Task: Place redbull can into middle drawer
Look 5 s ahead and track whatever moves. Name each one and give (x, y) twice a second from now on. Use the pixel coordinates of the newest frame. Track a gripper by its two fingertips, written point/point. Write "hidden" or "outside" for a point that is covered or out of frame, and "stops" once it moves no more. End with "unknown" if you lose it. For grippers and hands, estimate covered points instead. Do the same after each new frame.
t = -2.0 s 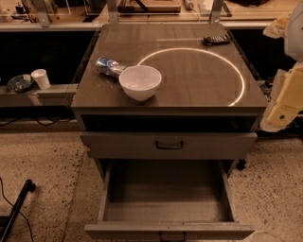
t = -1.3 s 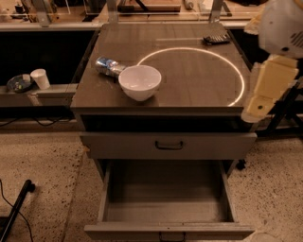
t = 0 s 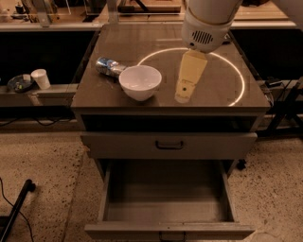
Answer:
blue and silver Red Bull can: (113, 69) (113, 69) (113, 69) (113, 69) (113, 69) (113, 69) (113, 69) (112, 69) (111, 70) (110, 69) (108, 62)
robot gripper with yellow fingers: (182, 101)/(190, 31) (151, 88)/(162, 28) (127, 84)/(144, 32) (107, 85)/(131, 39) (100, 86)/(127, 43) (99, 88)/(126, 46) (98, 88)/(126, 47) (105, 84)/(121, 57) (111, 79)/(117, 66) (109, 78)/(116, 65) (106, 71)/(112, 57)

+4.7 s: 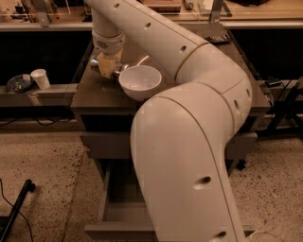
blue and silver Red Bull can: (109, 68) (107, 59) (110, 56) (125, 66) (136, 74) (140, 72) (144, 83) (147, 97) (147, 103) (146, 95) (145, 88)
white bowl: (140, 83) (142, 84) (143, 84) (143, 84) (144, 85) (143, 85) (143, 86) (143, 86) (141, 85) (144, 85) (148, 85)
robot gripper with yellow fingers: (107, 77)/(114, 63) (105, 69)/(111, 54) (108, 67)/(113, 53) (123, 77)/(127, 62) (135, 86)/(138, 70) (139, 84)/(143, 68) (144, 95)/(147, 78) (147, 109)/(150, 92) (147, 115)/(150, 97) (147, 108)/(149, 90) (146, 101)/(149, 83)

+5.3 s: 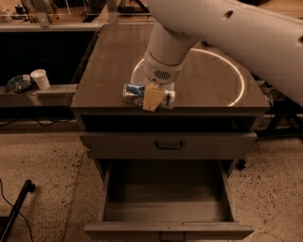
blue and silver Red Bull can: (149, 96) (150, 106) (151, 116) (151, 123) (151, 143) (152, 156) (152, 160) (157, 163) (164, 170) (167, 176) (171, 179)
white bowl: (152, 84) (153, 84) (147, 85) (145, 85) (146, 85) (151, 84) (154, 84) (151, 84) (145, 85) (147, 84) (153, 84)
robot gripper with yellow fingers: (149, 110)/(152, 92) (150, 120)/(153, 101) (151, 130)/(153, 111) (151, 136)/(153, 117) (152, 156)/(152, 137) (153, 167)/(151, 148) (153, 172)/(150, 151) (158, 175)/(155, 154) (167, 180)/(163, 161) (171, 186)/(167, 167) (174, 189)/(172, 170)

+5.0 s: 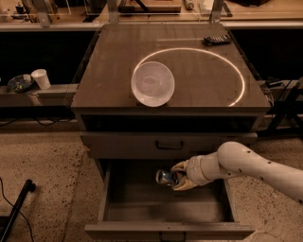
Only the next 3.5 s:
blue and silver Red Bull can: (171, 179) (171, 183) (170, 188) (172, 190) (172, 191) (173, 193) (172, 197) (170, 203)
white bowl: (153, 84) (151, 84) (149, 85) (147, 85) (148, 85) (151, 84) (153, 84) (150, 85)
robot gripper with yellow fingers: (174, 189)/(172, 170) (174, 194)/(171, 175) (173, 199)/(171, 181) (174, 201)/(173, 183) (174, 202)/(173, 184) (174, 202)/(174, 183) (174, 203)/(173, 179) (180, 217)/(177, 167)

